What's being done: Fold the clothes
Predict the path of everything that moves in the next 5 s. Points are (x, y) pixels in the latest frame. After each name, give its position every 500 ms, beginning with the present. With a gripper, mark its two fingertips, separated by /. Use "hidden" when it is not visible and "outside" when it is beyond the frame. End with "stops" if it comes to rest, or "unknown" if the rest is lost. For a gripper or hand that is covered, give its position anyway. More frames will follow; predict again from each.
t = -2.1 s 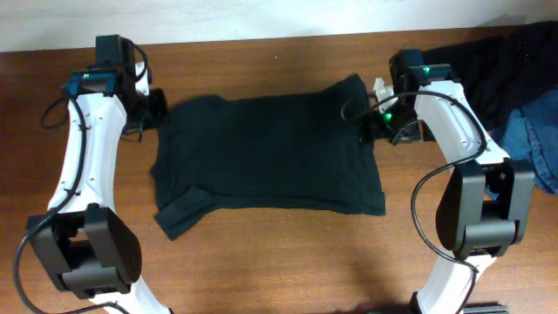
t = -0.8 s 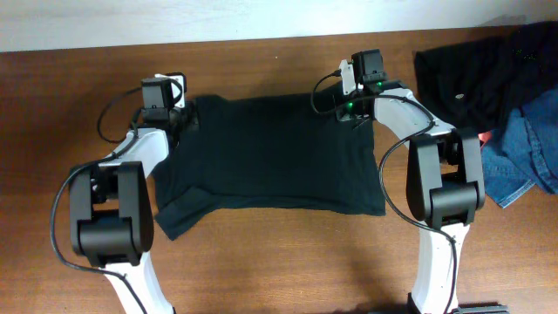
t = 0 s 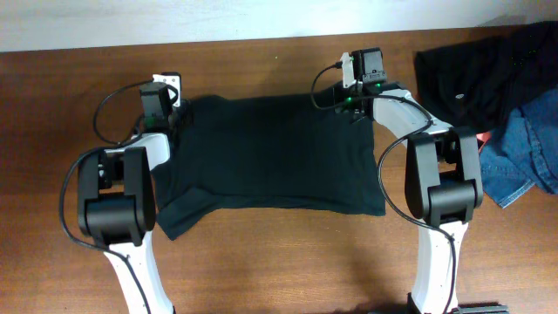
robot's left gripper: (178, 97)/(178, 97) (164, 72)/(165, 72) (181, 141)/(182, 141) (203, 185)/(204, 184) (202, 195)/(202, 195) (195, 183)/(195, 183) (194, 178)/(194, 178) (194, 175)/(195, 175) (194, 178)/(197, 177) (190, 182)/(197, 182) (198, 201)/(198, 201)
robot's right gripper: (340, 96)/(340, 95) (338, 105)/(344, 104) (345, 154)/(358, 155) (346, 171)/(346, 171) (335, 168)/(335, 168) (335, 169)/(336, 169) (348, 180)/(352, 180) (362, 188)/(362, 188) (364, 196)/(365, 196) stops

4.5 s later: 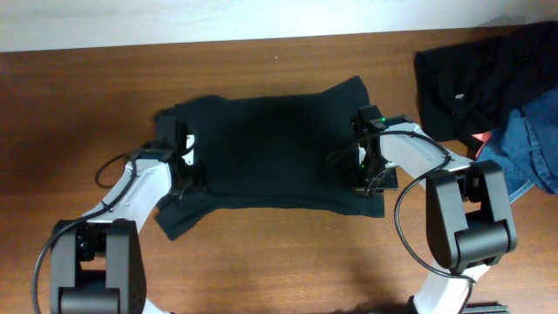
dark green T-shirt: (265, 154) (266, 158) (266, 162) (266, 162) (265, 162) (265, 162) (266, 163) (270, 163) stops
robot's left gripper: (190, 182)/(197, 182) (198, 201)/(198, 201) (196, 213)/(196, 213) (175, 194)/(175, 194) (192, 192)/(192, 191) (187, 165)/(193, 163) (177, 155)/(186, 152) (163, 162)/(201, 153) stops
robot's right gripper: (364, 196)/(365, 196) (364, 196)/(365, 196) (364, 196)/(364, 196) (365, 195)/(365, 195) (365, 194)/(365, 195) (363, 194)/(366, 194) (361, 193)/(367, 193) (345, 191)/(383, 191) stops

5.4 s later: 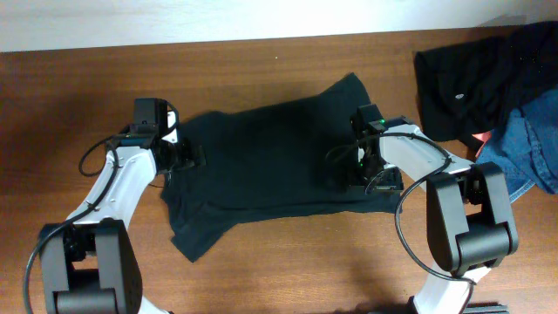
robot's left gripper: (163, 162)/(201, 153) (170, 167)/(208, 157) (178, 153)/(208, 148) (181, 117)/(181, 117) (187, 141)/(187, 141) (182, 140)/(182, 140) (180, 122)/(180, 122) (180, 119)/(180, 119) (183, 132)/(183, 132) (215, 190)/(215, 190) (207, 202)/(208, 201)

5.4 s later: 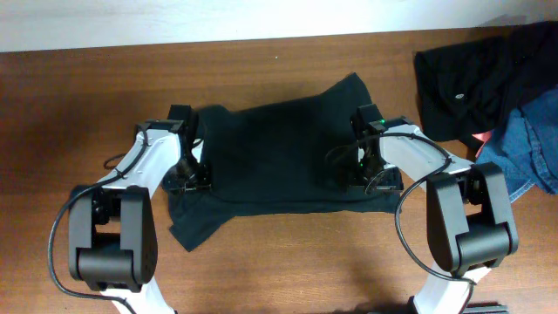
robot's left gripper: (187, 192)/(209, 190) (192, 194)/(207, 195) (199, 196)/(215, 198) (206, 196)/(209, 196) (206, 194)/(206, 194) (204, 194)/(204, 194) (214, 204)/(214, 204) (231, 211)/(231, 211) (244, 211)/(244, 211) (238, 241)/(245, 243) (238, 238)/(254, 241)

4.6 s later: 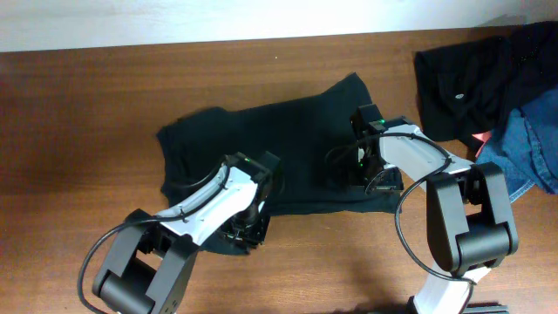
robot's left gripper: (233, 243)/(249, 247) (240, 231)/(256, 235) (222, 210)/(222, 210) (215, 212)/(217, 212) (213, 205)/(214, 205) (209, 223)/(209, 223) (211, 246)/(211, 246) (216, 274)/(216, 274) (230, 291)/(230, 291) (231, 246)/(231, 246) (235, 240)/(235, 240)

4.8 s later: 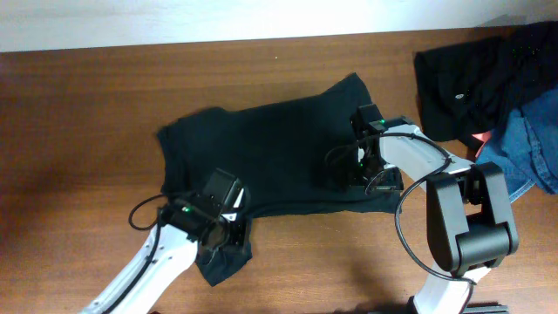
robot's left gripper: (235, 236)/(235, 236) (237, 245)/(237, 245) (240, 255)/(240, 255) (247, 283)/(247, 283) (248, 282)/(248, 282) (250, 241)/(255, 243) (255, 231)/(271, 234) stops
robot's right gripper: (345, 191)/(383, 191) (345, 191)/(383, 191) (345, 191)/(383, 191) (345, 191)/(383, 191) (345, 191)/(383, 191) (345, 191)/(383, 191) (342, 175)/(379, 176) (349, 175)/(389, 174) (386, 177)/(386, 177) (382, 196)/(382, 196) (379, 200)/(379, 200)

